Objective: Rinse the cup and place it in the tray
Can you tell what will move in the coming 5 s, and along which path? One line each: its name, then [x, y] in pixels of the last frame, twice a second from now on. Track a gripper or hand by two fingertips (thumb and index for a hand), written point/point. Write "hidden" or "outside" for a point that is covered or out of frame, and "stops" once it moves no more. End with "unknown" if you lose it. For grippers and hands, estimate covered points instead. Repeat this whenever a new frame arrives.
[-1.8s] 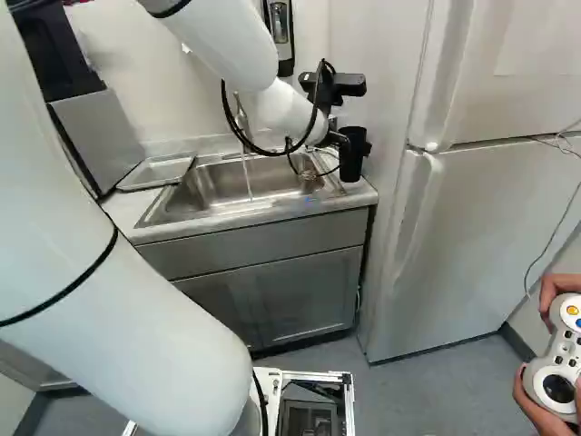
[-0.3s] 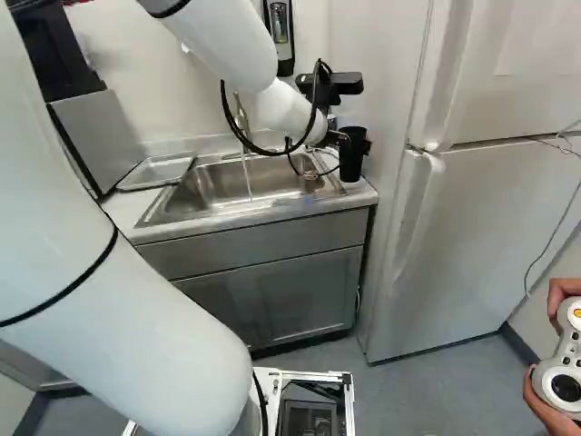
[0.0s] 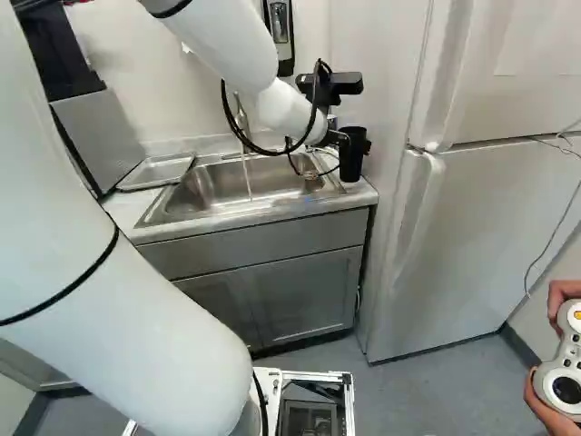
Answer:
black cup: [351, 154] [347, 153] [347, 153] [342, 144] [329, 129] [314, 127] [306, 131] [304, 141] [296, 147] [286, 152] [275, 158]
white game controller: [566, 361] [566, 359] [566, 360] [563, 327] [564, 314] [563, 323] [562, 329] [563, 344] [561, 353] [559, 359] [558, 363]
robot gripper: [337, 142]/[368, 147] [337, 142]/[360, 146] [337, 142]/[358, 146] [331, 133]/[353, 137] [318, 118]/[340, 122] [303, 116]/[325, 119] [295, 120]/[316, 124] [293, 131]/[315, 134] [285, 138]/[307, 140] [276, 143]/[297, 144] [265, 149]/[286, 149]
hand on the left: [579, 421]/[534, 368] [579, 421]/[533, 366] [579, 421]/[531, 368] [579, 391]/[515, 333] [579, 383]/[512, 324] [579, 391]/[517, 330] [579, 398]/[517, 332] [579, 414]/[519, 349] [573, 409]/[515, 360] [565, 398]/[510, 368] [562, 391]/[509, 373]
hand on the right: [579, 291]/[552, 317] [579, 289]/[552, 316] [579, 291]/[551, 317] [579, 257]/[544, 285] [579, 244]/[542, 274] [579, 253]/[538, 288] [579, 262]/[536, 294] [579, 274]/[536, 307] [579, 282]/[533, 315] [579, 289]/[531, 321] [579, 293]/[531, 325]

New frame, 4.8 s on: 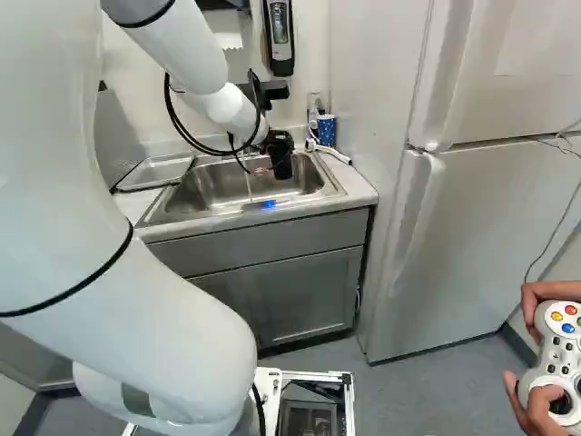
black cup: [281, 155] [268, 161] [255, 167] [249, 168] stops
white game controller: [557, 362] [559, 364] [562, 365] [564, 364] [567, 362] [568, 357] [570, 363] [577, 385] hidden hidden hidden
robot gripper: [270, 146]/[291, 147] [257, 152]/[279, 152] [244, 158]/[266, 157] [239, 159]/[260, 159] stops
hand on the left: [560, 391]/[507, 372] [566, 391]/[512, 374] [572, 391]/[517, 375] [574, 389]/[521, 373] [576, 386]/[525, 371] [576, 380]/[525, 366] [574, 423]/[525, 376] [548, 412]/[532, 416] outside outside outside
hand on the right: [579, 292]/[529, 324] [579, 293]/[533, 326] [579, 293]/[536, 327] [579, 292]/[539, 326] [579, 290]/[543, 325] [579, 287]/[544, 322] [579, 292]/[545, 327] [579, 311]/[553, 345] outside outside outside

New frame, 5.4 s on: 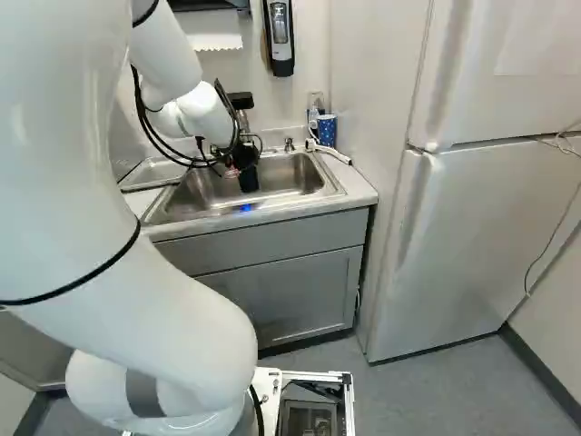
black cup: [247, 168] [247, 168] [247, 168] [247, 168] [247, 168] [246, 168] [238, 168] [224, 168] [210, 161] [204, 150] [198, 140]
robot gripper: [235, 159]/[257, 156] [235, 159]/[257, 156] [235, 159]/[257, 156] [235, 159]/[257, 156] [235, 159]/[257, 156] [234, 159]/[256, 156] [226, 159]/[248, 156] [212, 158]/[235, 156] [197, 151]/[220, 148] [191, 141]/[215, 138] [186, 130]/[210, 128]

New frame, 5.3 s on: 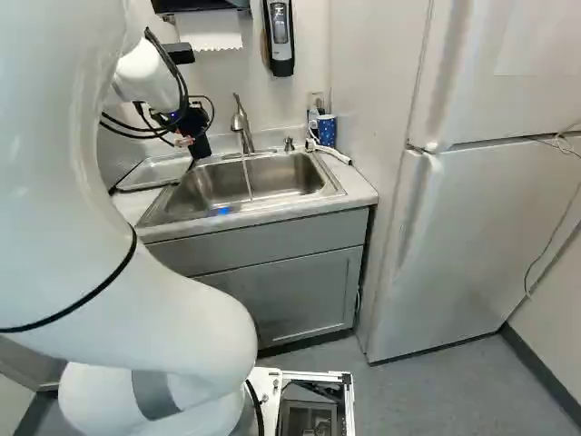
black cup: [195, 134] [192, 126] [191, 125] [189, 125] [188, 125] [187, 123] [186, 122] [185, 119] [184, 116] [183, 114] [183, 112]
robot gripper: [182, 124]/[207, 122] [179, 116]/[204, 113] [179, 115]/[203, 114] [179, 113]/[202, 117] [180, 110]/[202, 120] [181, 108]/[200, 123] [184, 106]/[199, 126] [187, 104]/[197, 127] [191, 104]/[192, 127] [193, 104]/[189, 127] [195, 104]/[186, 126]

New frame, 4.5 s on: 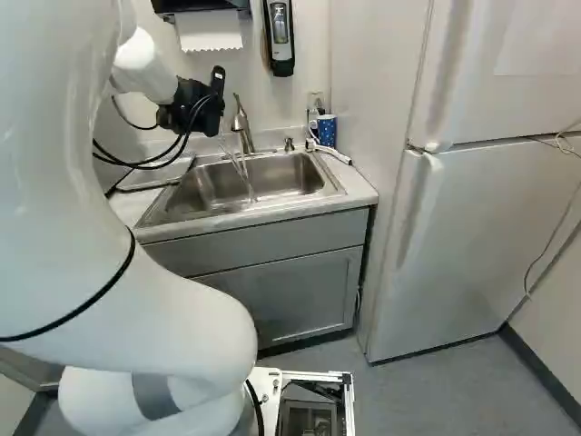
black cup: [183, 114] [183, 112] [183, 112] [183, 113] [184, 115] [185, 118] [186, 120] [187, 123] stops
robot gripper: [193, 104]/[189, 127] [195, 104]/[186, 126] [195, 104]/[187, 127] [194, 104]/[188, 127] [192, 104]/[191, 127] [188, 104]/[195, 127] [185, 105]/[197, 126] [182, 107]/[200, 124] [180, 109]/[202, 122] [179, 111]/[202, 118] [178, 114]/[203, 115]

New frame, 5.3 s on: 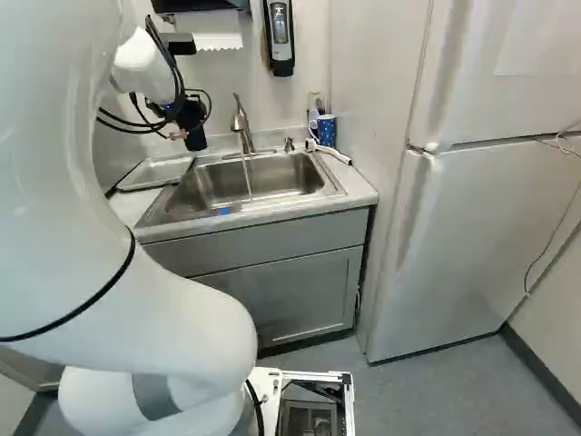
black cup: [191, 125] [187, 125] [173, 125] [160, 128] [153, 135] [157, 144] [159, 152] stops
robot gripper: [178, 115]/[203, 113] [173, 115]/[199, 113] [160, 116]/[185, 113] [146, 119]/[171, 115] [140, 126]/[164, 123] [144, 136]/[169, 132] [144, 143]/[174, 138] [139, 145]/[180, 138] [134, 141]/[182, 133] [130, 131]/[179, 123] [127, 121]/[177, 113]

